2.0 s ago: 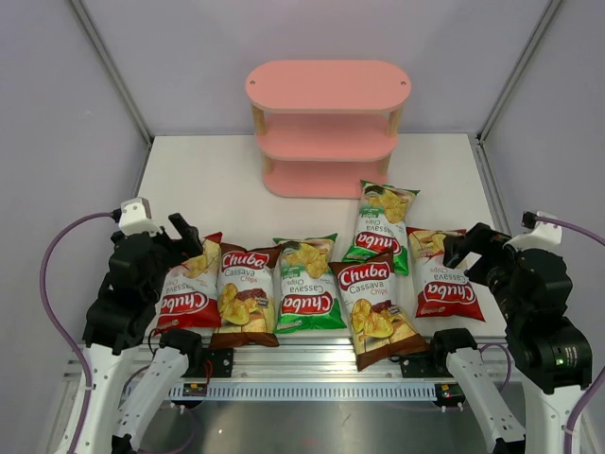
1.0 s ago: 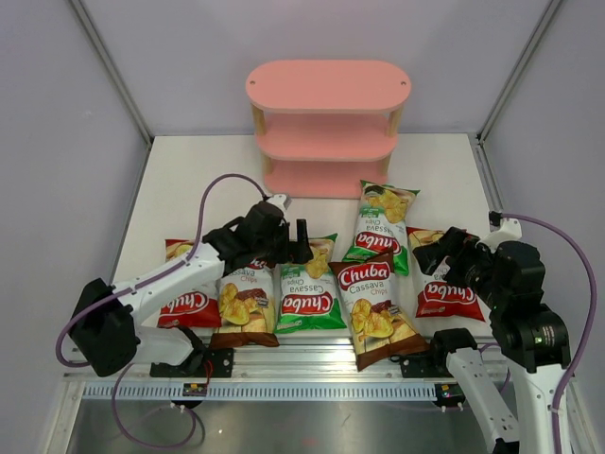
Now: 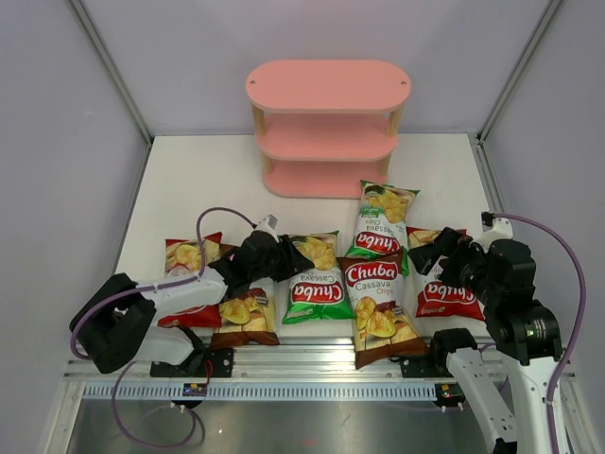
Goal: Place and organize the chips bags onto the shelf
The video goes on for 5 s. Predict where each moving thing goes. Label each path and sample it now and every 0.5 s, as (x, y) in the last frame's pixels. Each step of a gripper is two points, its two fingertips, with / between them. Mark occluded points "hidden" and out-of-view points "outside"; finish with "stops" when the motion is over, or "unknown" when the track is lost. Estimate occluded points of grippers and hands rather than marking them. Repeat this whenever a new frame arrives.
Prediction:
green chips bag: (316, 277) (313, 271) (307, 250) (313, 224) (315, 220) (319, 219) (320, 175) (303, 88) (291, 72) stops
robot's left gripper: (302, 268)/(311, 264) (301, 263)/(309, 258) (295, 243)/(302, 239) (301, 216)/(306, 211) (304, 215)/(309, 210) (291, 212)/(306, 204) (212, 208)/(241, 196) (183, 228)/(220, 223) (186, 243)/(222, 241) stops
robot's right gripper: (410, 251)/(440, 260) (396, 253)/(421, 262) (372, 251)/(385, 263) (354, 257)/(358, 259) (334, 249)/(339, 248) (333, 245)/(336, 243) (333, 209)/(336, 207) (313, 109)/(318, 112) (299, 90)/(303, 94) (300, 88)/(309, 95) (311, 88)/(317, 94)

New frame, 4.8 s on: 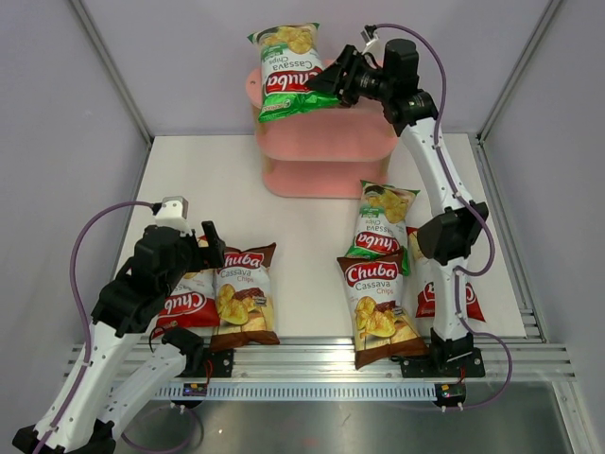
green chips bag: (382, 227) (382, 227) (382, 227) (382, 227) (382, 227) (382, 227) (385, 228) (375, 227) (359, 225) (328, 217) (321, 219)
brown chips bag: (379, 308) (379, 308) (379, 308) (379, 308) (379, 308) (379, 308) (379, 308) (377, 310) (374, 313) (368, 313) (367, 313)
robot's left gripper: (187, 245)/(223, 243) (188, 246)/(224, 244) (187, 245)/(223, 243) (206, 243)/(239, 241) (298, 237)/(323, 234) (343, 221)/(364, 216) (366, 230)/(383, 225) (373, 228)/(378, 226) (355, 230)/(360, 228) (320, 227)/(324, 224) (314, 223)/(318, 220)
robot's right gripper: (306, 85)/(316, 93) (305, 86)/(311, 92) (305, 77)/(321, 93) (353, 75)/(378, 90) (407, 183)/(439, 186) (394, 233)/(414, 228) (391, 242)/(409, 237) (389, 244)/(406, 240) (384, 244)/(403, 244) (377, 242)/(397, 246) (373, 239)/(395, 244)

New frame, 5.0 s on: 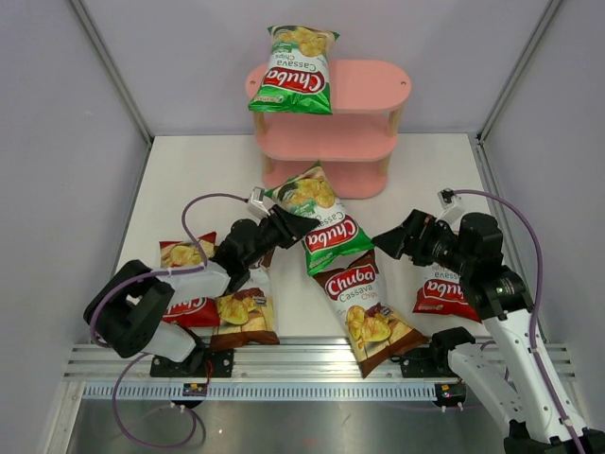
green chips bag: (321, 219) (338, 225) (351, 227) (362, 221) (374, 175) (395, 91) (397, 64) (373, 66) stops
robot's left gripper: (314, 223)/(318, 220) (329, 230)/(331, 229) (341, 234)/(342, 233) (336, 233)/(342, 233) (292, 231)/(308, 232) (241, 238)/(264, 242) (208, 247)/(233, 254) (201, 253)/(229, 257) (201, 253)/(230, 258) (209, 254)/(238, 259) (212, 254)/(241, 259)
robot's right gripper: (373, 239)/(395, 244) (363, 246)/(381, 248) (361, 251)/(374, 250) (366, 248)/(369, 247) (377, 208)/(381, 207) (401, 101)/(406, 102) (399, 81)/(402, 84) (379, 78)/(384, 86) (383, 75)/(391, 86) (387, 74)/(395, 84) (380, 71)/(390, 82)

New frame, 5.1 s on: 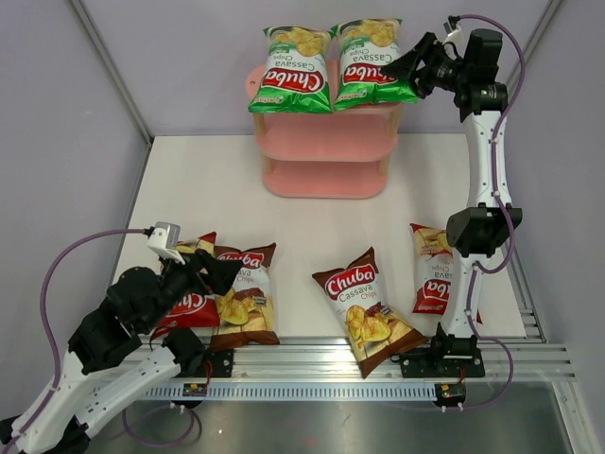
brown chips bag: (367, 313) (367, 313) (367, 313) (367, 313) (368, 313) (371, 311) (372, 306) (352, 291) (334, 284) (321, 285) (318, 289)
robot's left gripper: (212, 255)/(241, 260) (219, 255)/(247, 260) (253, 261)/(279, 263) (289, 272)/(312, 269) (319, 291)/(342, 290) (334, 296)/(354, 292) (355, 287)/(358, 286) (336, 267)/(339, 267) (327, 265)/(330, 268) (313, 265)/(316, 269) (319, 282)/(322, 286)
robot's right gripper: (381, 71)/(392, 83) (404, 62)/(418, 77) (445, 103)/(460, 124) (424, 168)/(432, 188) (423, 171)/(427, 186) (418, 172)/(422, 183) (416, 177)/(420, 187) (381, 195)/(390, 202) (362, 217)/(382, 212) (358, 223)/(379, 214) (344, 256)/(365, 239)

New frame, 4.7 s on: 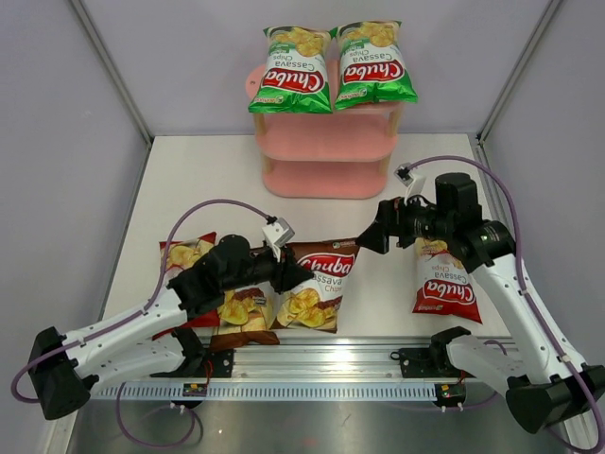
brown chips bag: (316, 286) (320, 293) (324, 300) (329, 304) (335, 294) (345, 265) (351, 242) (359, 212) (366, 182) (372, 155) (365, 149)
robot's left gripper: (310, 268)/(313, 273) (323, 291)/(324, 297) (326, 293)/(326, 299) (322, 287)/(323, 292) (309, 248)/(327, 269) (234, 240)/(267, 248) (210, 249)/(247, 256) (195, 247)/(232, 250) (189, 247)/(226, 247) stops
robot's right gripper: (357, 241)/(378, 230) (344, 268)/(362, 248) (339, 298)/(350, 275) (340, 291)/(345, 282) (350, 278)/(350, 278) (359, 257)/(359, 257) (375, 241)/(375, 241) (390, 209)/(390, 209) (399, 175)/(399, 175) (394, 165)/(394, 165) (391, 161)/(391, 162)

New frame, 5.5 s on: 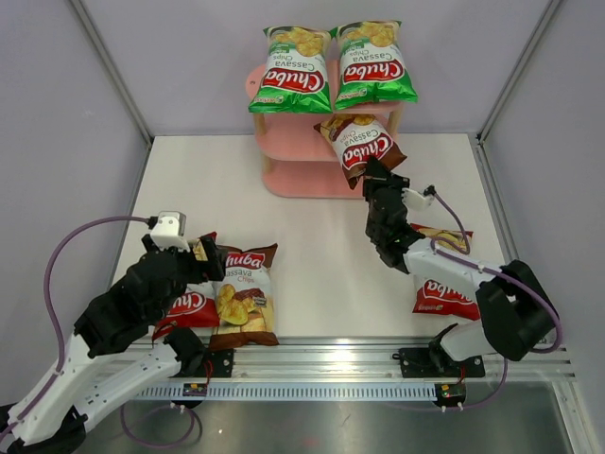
brown chips bag: (359, 144) (365, 134) (364, 129) stops
brown chips bag: (246, 296) (246, 296) (246, 296) (246, 296) (246, 296) (246, 296) (246, 296) (263, 290) (278, 293) (289, 296) (299, 300)
robot's left gripper: (188, 248)/(225, 249) (190, 248)/(227, 250) (193, 248)/(229, 251) (194, 248)/(230, 251) (195, 248)/(232, 250) (204, 268)/(239, 260) (223, 289)/(252, 277) (252, 281)/(269, 274) (273, 278)/(282, 278) (284, 282)/(292, 287) (295, 290)/(302, 298)
robot's right gripper: (373, 159)/(373, 159) (370, 150)/(370, 150) (367, 148)/(366, 149) (369, 148)/(365, 165) (373, 154)/(371, 175) (369, 174)/(380, 189) (357, 236)/(377, 232) (328, 260)/(345, 252) (324, 260)/(343, 254) (323, 260)/(345, 256) (323, 286)/(340, 282)

